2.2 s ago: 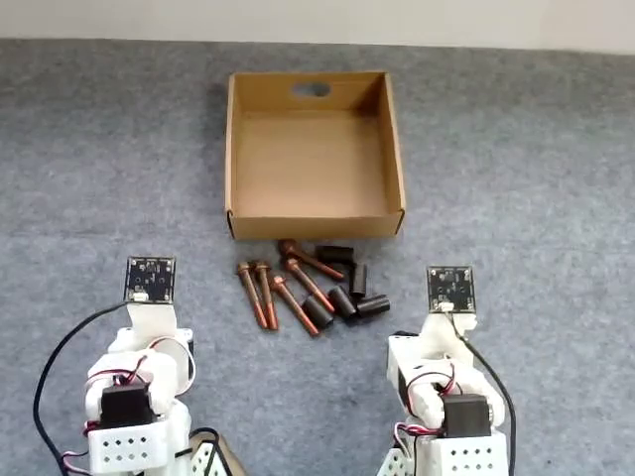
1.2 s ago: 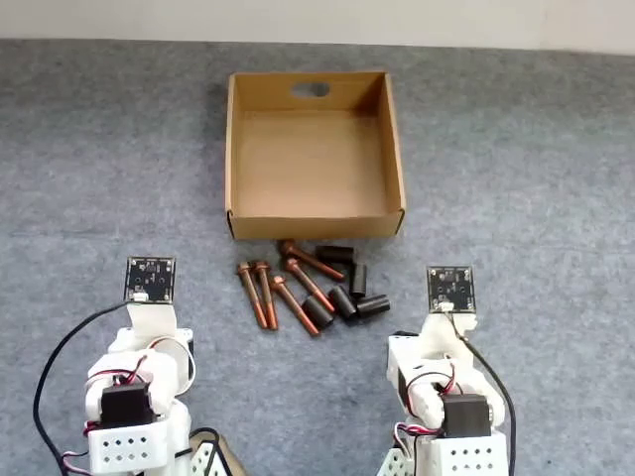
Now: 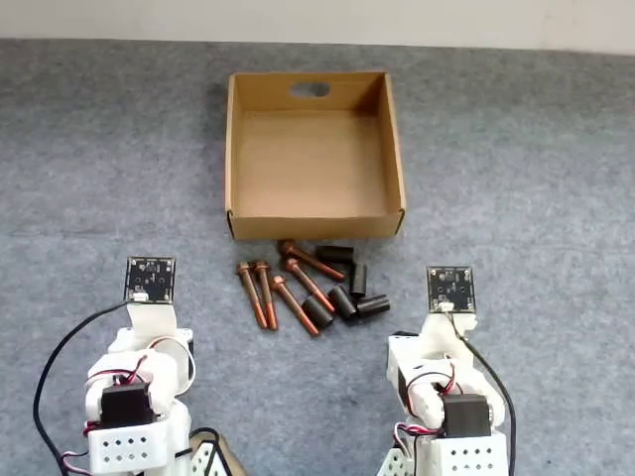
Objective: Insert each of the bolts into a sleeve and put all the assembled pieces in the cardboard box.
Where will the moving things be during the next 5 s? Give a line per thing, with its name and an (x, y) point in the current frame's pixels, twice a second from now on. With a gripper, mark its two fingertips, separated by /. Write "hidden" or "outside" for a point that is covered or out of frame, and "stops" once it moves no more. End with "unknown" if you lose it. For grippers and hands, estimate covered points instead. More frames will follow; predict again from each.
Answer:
right gripper: (403, 334)/(413, 334) (403, 334)/(413, 334) (403, 334)/(413, 334) (403, 334)/(413, 334) (403, 334)/(413, 334) (399, 326)/(409, 325) (400, 308)/(409, 306) (389, 302)/(403, 293) (358, 311)/(381, 290) (359, 318)/(380, 292) (362, 322)/(377, 296)

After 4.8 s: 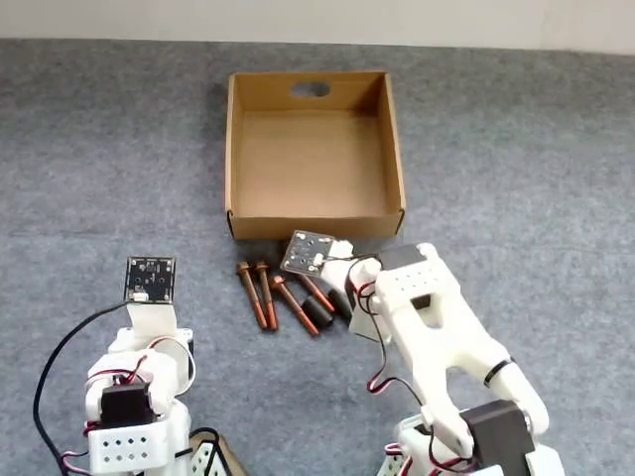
left gripper: (161, 335)/(169, 335) (161, 335)/(169, 335) (161, 335)/(169, 335) (161, 335)/(169, 335) (161, 335)/(169, 335) (161, 335)/(169, 335) (161, 335)/(169, 335) (161, 335)/(169, 335) (160, 325)/(168, 326) (152, 278)/(171, 280) (139, 238)/(189, 239)
right gripper: (361, 319)/(376, 293) (362, 326)/(378, 301) (363, 327)/(376, 305) (363, 329)/(373, 308) (367, 333)/(378, 315) (378, 343)/(394, 330) (382, 349)/(398, 336) (378, 324)/(396, 314) (372, 307)/(391, 301) stops

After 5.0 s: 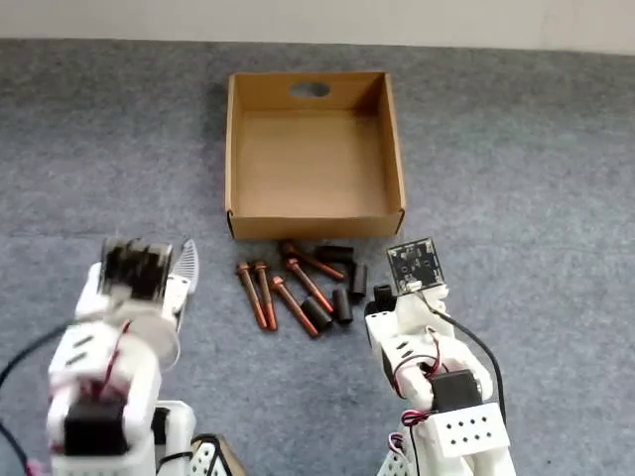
black sleeve: (383, 298) (383, 298) (383, 298) (383, 299) (383, 300) (383, 300) (383, 300) (383, 300) (385, 266) (356, 253) (358, 256)
copper bolt: (252, 295) (252, 295) (252, 295) (245, 300) (238, 304) (233, 309) (230, 313) (226, 317) (230, 285) (233, 273) (234, 230)
left gripper: (139, 238)/(189, 239) (201, 290)/(234, 302) (216, 290)/(250, 292) (222, 290)/(246, 291) (228, 290)/(242, 291) (229, 292)/(241, 294) (230, 294)/(241, 298) (230, 297)/(241, 302) (235, 262)/(247, 269) (238, 251)/(250, 258) (228, 215)/(244, 217)
right gripper: (372, 302)/(394, 297) (372, 302)/(394, 297) (372, 302)/(394, 297) (372, 304)/(394, 299) (372, 305)/(394, 300) (372, 305)/(394, 300) (372, 305)/(394, 300) (372, 305)/(394, 300) (373, 268)/(397, 263) (342, 252)/(367, 247) (344, 255)/(369, 250)

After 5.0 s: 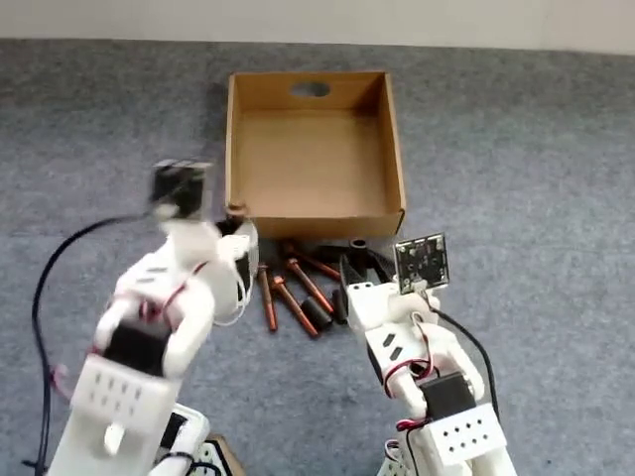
black sleeve: (358, 256) (359, 258) (359, 259) (359, 261) hidden hidden hidden hidden (360, 258) (359, 258) (376, 257)
copper bolt: (234, 230) (274, 220) (313, 211) (352, 201) (356, 206) (359, 210) (358, 220) (351, 236) (358, 247) (359, 255) (375, 257)
left gripper: (228, 215)/(244, 217) (267, 206)/(285, 209) (306, 197)/(326, 200) (345, 187)/(367, 191) (349, 192)/(371, 196) (353, 196)/(374, 200) (351, 205)/(373, 210) (344, 223)/(364, 228) (343, 230)/(369, 239) (332, 226)/(347, 232) (220, 229)/(233, 231)
right gripper: (344, 255)/(369, 250) (344, 254)/(368, 247) (344, 254)/(367, 245) (343, 253)/(366, 242) (346, 253)/(369, 242) (348, 253)/(372, 243) (347, 253)/(372, 244) (343, 255)/(368, 246) (347, 255)/(372, 247) (346, 255)/(371, 247) (361, 253)/(388, 248)

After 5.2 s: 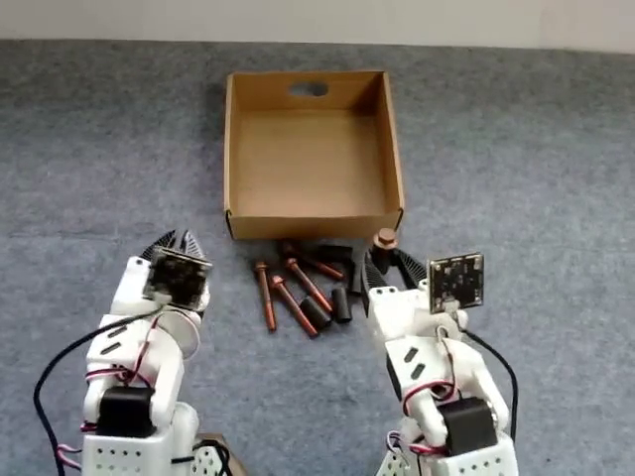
black sleeve: (383, 257) (394, 228) (370, 178) hidden hidden hidden hidden hidden (376, 189) stops
copper bolt: (382, 258) (393, 230) (365, 179) (346, 159) (352, 167) (356, 187) (357, 191) hidden (377, 197) stops
left gripper: (175, 230)/(188, 230) (179, 272)/(189, 274) (175, 279)/(185, 281) (176, 281)/(186, 283) stops
right gripper: (367, 252)/(395, 249) (376, 223)/(407, 218) (355, 176)/(377, 171) (338, 154)/(357, 150) (343, 161)/(363, 158) (345, 180)/(365, 178) (347, 171)/(373, 168) (366, 151)/(389, 149) (391, 150)/(409, 150) (396, 163)/(410, 163) (391, 162)/(404, 163)

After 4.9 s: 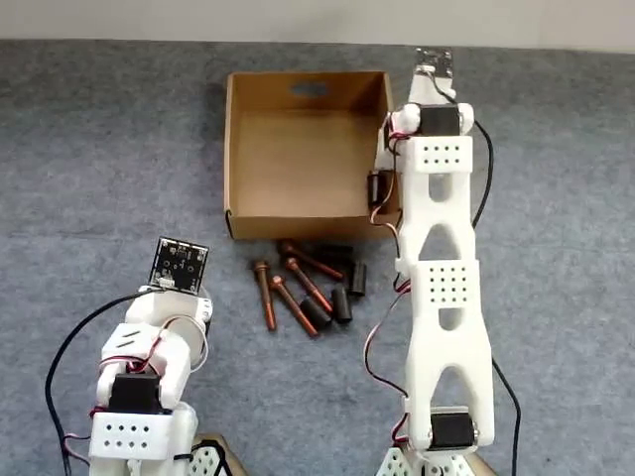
cardboard box: (314, 156) (295, 154) stops
black sleeve: (377, 189) (356, 189) (339, 189) stops
copper bolt: (378, 197) (356, 197) (340, 196) (336, 197) hidden (336, 197) stops
black sleeve: (316, 311) (316, 311) (316, 311) (316, 311) (316, 311) hidden hidden hidden hidden (325, 349) hidden
right gripper: (395, 162)/(408, 164) (377, 162)/(389, 163) (376, 160)/(388, 161) (385, 115)/(399, 116) (357, 186)/(373, 182) (319, 278)/(337, 268) (308, 312)/(326, 299) (307, 319)/(325, 305) (322, 323)/(340, 310) (336, 335)/(355, 321) (319, 353)/(339, 337)

